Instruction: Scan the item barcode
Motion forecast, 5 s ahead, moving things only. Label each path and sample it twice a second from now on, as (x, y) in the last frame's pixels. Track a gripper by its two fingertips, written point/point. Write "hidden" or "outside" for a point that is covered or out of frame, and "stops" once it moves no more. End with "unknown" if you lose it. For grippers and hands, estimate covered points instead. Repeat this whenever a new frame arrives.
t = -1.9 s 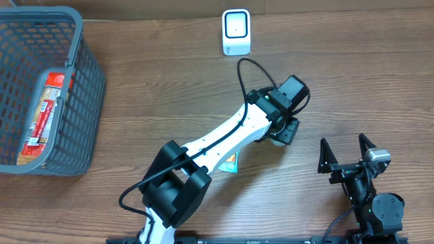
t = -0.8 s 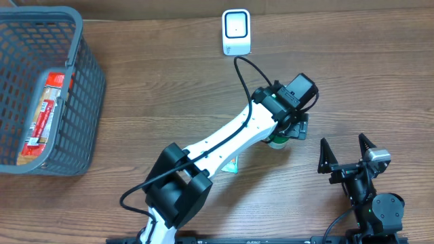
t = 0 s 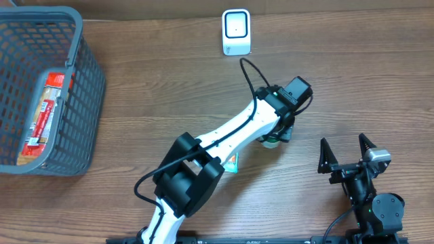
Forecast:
green-lidded jar: (271, 134) (268, 131) (267, 130) (268, 129) (271, 130) (275, 132) (279, 134) stops
robot's left gripper: (263, 130)/(280, 135) (261, 116)/(282, 140) (254, 125)/(286, 133) (263, 130)/(278, 131) (264, 127)/(280, 132) (269, 133)/(288, 137) (265, 132)/(298, 138) (240, 101)/(276, 107) (198, 124)/(231, 127) (187, 123)/(209, 120) (210, 143)/(211, 143)

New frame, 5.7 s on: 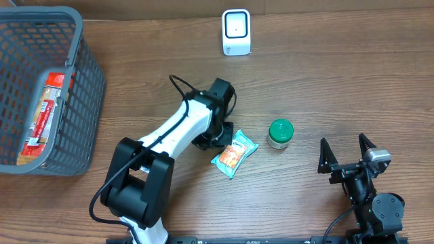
teal wipes packet: (235, 154) (235, 154) (235, 154) (235, 154) (235, 154) (236, 155) (236, 155) (236, 155) (238, 155) (246, 155) (249, 155)
small orange tissue pack: (233, 153) (233, 153) (233, 153) (233, 153) (233, 153) (231, 147) (215, 139) (206, 138) (206, 138) hidden (205, 139)
robot's left gripper: (217, 146)/(221, 146) (211, 125)/(240, 133) (220, 144)/(229, 148) (224, 145)/(229, 147) (226, 151)/(231, 152) (229, 147)/(229, 147) (208, 123)/(217, 125) (218, 126)/(223, 127) (226, 152)/(226, 152) (241, 154)/(241, 154) (217, 129)/(222, 130)

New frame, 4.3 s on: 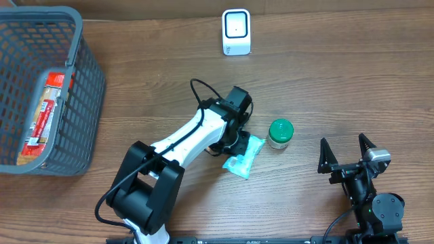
robot's left gripper: (238, 153)/(239, 153) (227, 134)/(229, 134) (213, 133)/(217, 134) (213, 136)/(217, 137) (213, 137)/(213, 137) (218, 129)/(219, 129) (205, 123)/(236, 128) (216, 132)/(221, 133) (210, 129)/(215, 130) (183, 124)/(183, 124) (196, 140)/(197, 140)

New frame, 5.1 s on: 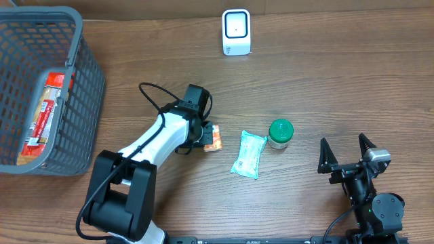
small orange tissue pack: (212, 138) (219, 138) (224, 138) stops
spaghetti pack with red ends: (45, 119) (45, 119) (45, 119) (45, 119) (45, 119) (45, 119) (45, 119) (45, 119) (45, 118) (43, 113) (36, 92)
slim red packet: (41, 123) (41, 123) (41, 123) hidden hidden (41, 123) (41, 123) (41, 123) (40, 122) (35, 115) (29, 94)
robot's left gripper: (201, 142)/(201, 142) (204, 136)/(204, 136) (213, 134)/(213, 134) (179, 64)/(194, 62) (27, 36)/(68, 18) outside (11, 104)/(46, 96) (32, 121)/(62, 116) (37, 127)/(65, 123) (47, 119)/(50, 119) (36, 85)/(39, 85)

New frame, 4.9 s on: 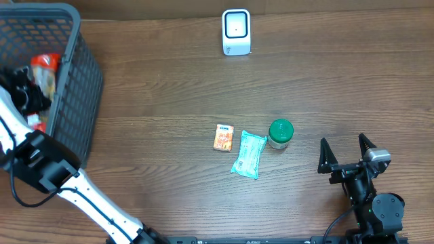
spaghetti pack with red ends: (40, 102) (20, 53) (48, 51) (109, 79) (170, 107) (196, 128) (196, 131) stops
slim red packet: (33, 103) (13, 60) (43, 58) (107, 83) (170, 108) (203, 131) (211, 134) stops
robot's left gripper: (43, 99)/(45, 98) (13, 43)/(16, 41) (62, 43)/(66, 41) (177, 93)/(180, 92) (193, 124)/(196, 124) (192, 134)/(205, 133) (185, 100)/(198, 99) (73, 74)/(87, 65) (83, 77)/(116, 56) (86, 76)/(120, 56) (87, 76)/(120, 56)

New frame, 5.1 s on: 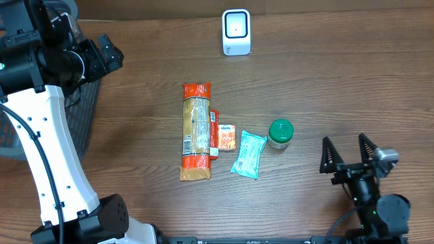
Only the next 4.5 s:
robot's right gripper: (327, 138)/(360, 134) (343, 135)/(379, 131) (340, 120)/(370, 123) (317, 85)/(348, 93) (310, 95)/(338, 108) (309, 86)/(340, 99) stops

